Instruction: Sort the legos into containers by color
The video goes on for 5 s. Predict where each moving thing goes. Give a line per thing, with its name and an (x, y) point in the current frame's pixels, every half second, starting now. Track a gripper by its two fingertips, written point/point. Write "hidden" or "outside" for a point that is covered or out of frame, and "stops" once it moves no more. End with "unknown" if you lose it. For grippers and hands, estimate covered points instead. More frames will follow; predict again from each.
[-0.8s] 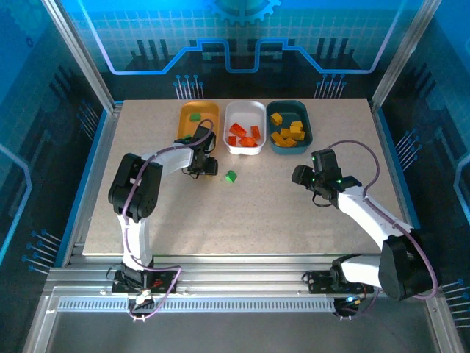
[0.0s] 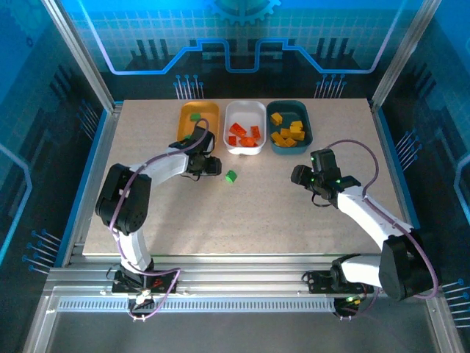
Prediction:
green lego brick: (231, 176) (231, 176) (231, 176) (231, 176) hidden hidden hidden hidden (211, 135) stops
robot's left gripper: (206, 170)/(217, 170) (251, 149)/(261, 149) (274, 135)/(283, 134) (276, 131)/(292, 127) (234, 139)/(255, 134) (176, 198)/(193, 186) (176, 197)/(193, 185) (174, 202)/(191, 188) (175, 213)/(191, 198) (173, 193)/(189, 178) (149, 181)/(174, 173)
robot's right gripper: (297, 174)/(312, 180) (298, 174)/(314, 181) (299, 174)/(314, 180) (299, 172)/(314, 179) (266, 179)/(284, 179) (229, 186)/(245, 178) (232, 175)/(241, 170) (222, 156)/(229, 154) (201, 131)/(217, 128) (230, 149)/(252, 143) (276, 173)/(301, 166)

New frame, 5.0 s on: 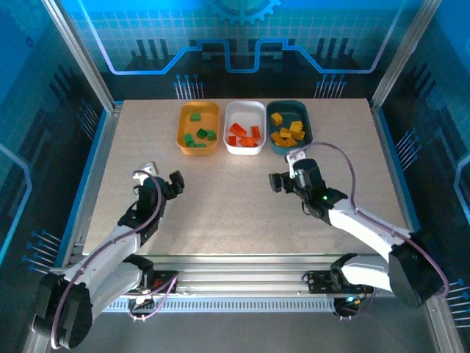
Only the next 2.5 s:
robot's left gripper: (149, 182)/(174, 173) (142, 180)/(168, 176) (150, 162)/(175, 161) (150, 162)/(174, 161) (152, 165)/(176, 164) (154, 164)/(178, 164)
robot's right gripper: (275, 173)/(301, 166) (302, 173)/(328, 169) (303, 170)/(328, 166) stops

